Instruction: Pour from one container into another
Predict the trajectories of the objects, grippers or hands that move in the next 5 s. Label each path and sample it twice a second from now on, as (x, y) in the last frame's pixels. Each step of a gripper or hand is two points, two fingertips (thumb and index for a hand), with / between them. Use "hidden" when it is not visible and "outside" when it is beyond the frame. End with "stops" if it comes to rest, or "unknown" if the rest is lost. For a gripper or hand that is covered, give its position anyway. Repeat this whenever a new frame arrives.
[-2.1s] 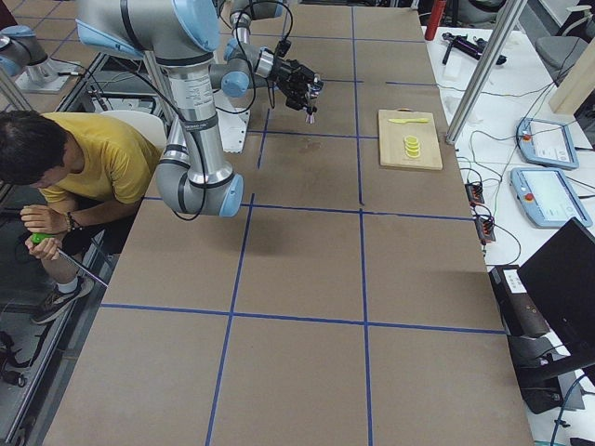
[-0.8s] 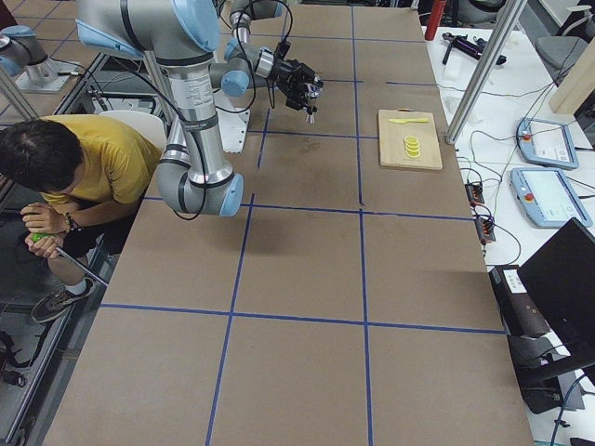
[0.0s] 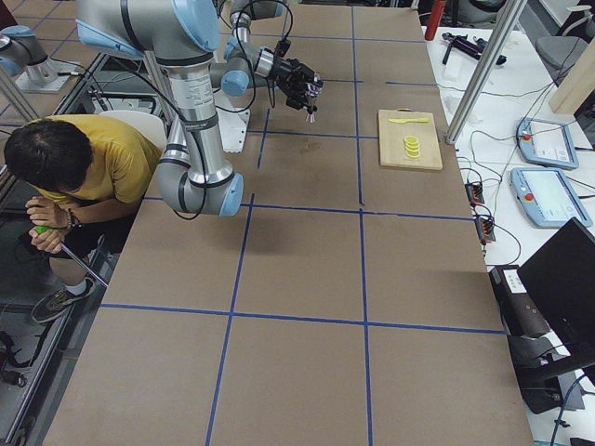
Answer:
steel jigger: (311, 110) (314, 100) (318, 90) (321, 78) (323, 63) (324, 48) (321, 49) (317, 49) (314, 49) (311, 51) (308, 54)
small clear glass cup: (315, 89) (318, 90) (320, 91) (323, 93) (328, 104) (334, 114) stops
hand on the left: (33, 199)/(27, 205) (34, 202)/(27, 208) (34, 204)/(28, 210) (34, 206)/(28, 212) (33, 206)/(26, 212) (32, 206)/(25, 212) (29, 208)/(21, 214) (26, 211)/(18, 216) (23, 213)/(14, 218) (23, 216)/(14, 221) (23, 219)/(13, 224)
hand on the right: (60, 235)/(52, 247) (61, 237)/(53, 250) (62, 239)/(55, 252) (63, 241)/(56, 254) (62, 241)/(54, 254) (61, 241)/(53, 254) (59, 242)/(51, 255) (56, 244)/(49, 257) (54, 245)/(47, 259) stops
robot's left gripper: (314, 113)/(311, 115) (315, 113)/(311, 115) (319, 105)/(316, 107) (325, 86)/(322, 89) (327, 68)/(324, 70) (326, 52)/(324, 55) (323, 44)/(321, 46) (320, 46)/(319, 48) (316, 53)/(315, 55) (311, 57)/(310, 59) (309, 58)/(308, 60)
robot's right gripper: (317, 92)/(323, 87) (317, 87)/(322, 84) (320, 82)/(323, 85) (327, 93)/(329, 99) (335, 107)/(337, 115) (338, 116)/(340, 124) (338, 118)/(340, 126) stops

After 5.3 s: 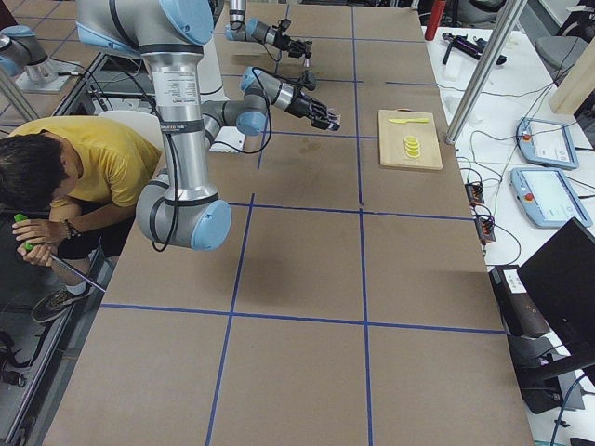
hand on the right: (52, 248)/(45, 262) (55, 246)/(49, 260) (56, 246)/(49, 260) (55, 246)/(49, 260) (55, 246)/(48, 260) (55, 246)/(48, 260) (55, 246)/(48, 259) (55, 245)/(49, 259) (56, 245)/(49, 259) (57, 245)/(50, 259) (66, 250)/(61, 264)
robot's left gripper: (309, 59)/(307, 61) (307, 63)/(306, 65) (306, 64)/(305, 66) (306, 64)/(305, 66) (306, 65)/(305, 67) (306, 65)/(304, 67) (306, 66)/(304, 68) (306, 65)/(302, 69) (305, 61)/(299, 70) (306, 60)/(299, 67) (307, 53)/(300, 60)

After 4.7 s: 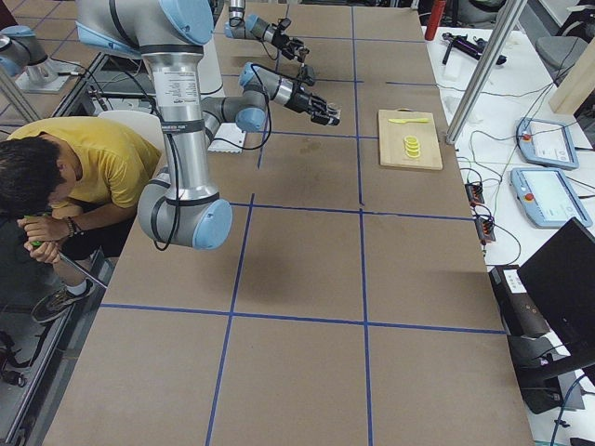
small clear glass cup: (334, 114) (334, 114) (334, 114) (334, 115) (333, 117) (333, 119) (333, 125) (333, 131) (334, 138) (333, 146) (332, 154)
hand on the right: (58, 245)/(50, 259) (72, 254)/(69, 268) (87, 262)/(88, 276) (93, 267)/(97, 281) stops
robot's left gripper: (306, 57)/(300, 65) (307, 51)/(300, 58) (307, 43)/(300, 50) (310, 33)/(303, 40) (316, 23)/(308, 33) (332, 16)/(325, 27) (343, 9)/(339, 16) (340, 4)/(340, 9) (338, 3)/(336, 9) outside/(334, 3) outside
robot's right gripper: (337, 116)/(339, 124) (337, 116)/(339, 123) (337, 116)/(339, 124) (337, 118)/(339, 125) (337, 119)/(339, 126) (337, 121)/(338, 128) (337, 127)/(339, 135) (338, 133)/(339, 141) (338, 140)/(339, 148) (338, 144)/(338, 151) (338, 149)/(338, 157)

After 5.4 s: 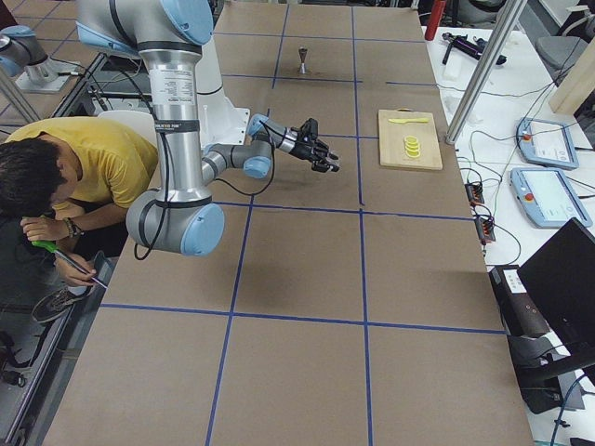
small clear glass cup: (332, 161) (324, 176) (316, 192) (309, 204) (306, 205) (304, 206) stops
green-handled reacher tool: (79, 267) (79, 267) (79, 267) (79, 268) (79, 267) (79, 267) (80, 266) (87, 258) (94, 250) (100, 243) (96, 242)
hand on the left: (29, 217)/(21, 223) (28, 218)/(21, 223) (28, 218)/(21, 224) (28, 218)/(21, 224) (28, 218)/(21, 224) (29, 218)/(21, 223) (30, 217)/(22, 222) (41, 207)/(34, 212) (52, 197)/(46, 201) (61, 188)/(55, 192) (55, 182)/(48, 187)
hand on the right: (93, 270)/(95, 282) (93, 271)/(95, 283) (93, 272)/(95, 283) (93, 272)/(95, 283) (93, 272)/(95, 283) (93, 272)/(95, 283) (93, 271)/(95, 282) (96, 259)/(96, 270) (98, 247)/(97, 258) (100, 237)/(97, 247) (95, 236)/(93, 247)
robot's right gripper: (338, 162)/(339, 171) (333, 187)/(333, 196) (322, 198)/(322, 208) (314, 203)/(314, 213) (311, 203)/(311, 213) (309, 203)/(309, 213) (308, 204)/(308, 214) stops

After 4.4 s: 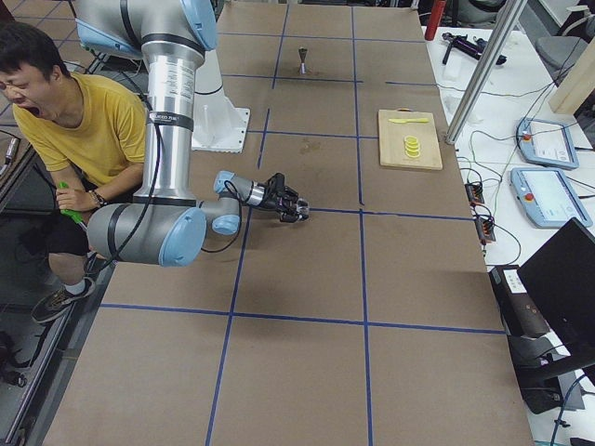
robot's right gripper: (308, 207)/(308, 218) (308, 207)/(308, 218) (307, 205)/(307, 219) (307, 201)/(307, 218) (302, 193)/(302, 213) (292, 184)/(293, 206) (288, 191)/(289, 213) (300, 212)/(303, 235) (328, 243)/(334, 269) (339, 257)/(348, 287) (328, 265)/(333, 298)

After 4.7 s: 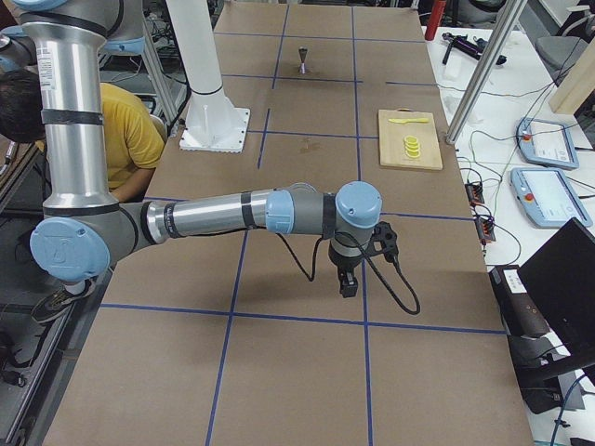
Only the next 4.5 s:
green-handled reacher tool: (95, 245) (89, 255) (84, 265) (77, 280) (77, 287) (86, 273) (88, 268) stops
robot's left gripper: outside/(340, 1) outside/(338, 2) outside/(339, 2) outside outside outside outside outside stops
robot's right gripper: (336, 259)/(344, 291) (322, 269)/(327, 302) (320, 269)/(325, 302) (324, 270)/(329, 303) (324, 271)/(329, 303) (324, 271)/(329, 304) (326, 269)/(331, 301) (325, 270)/(330, 303) stops

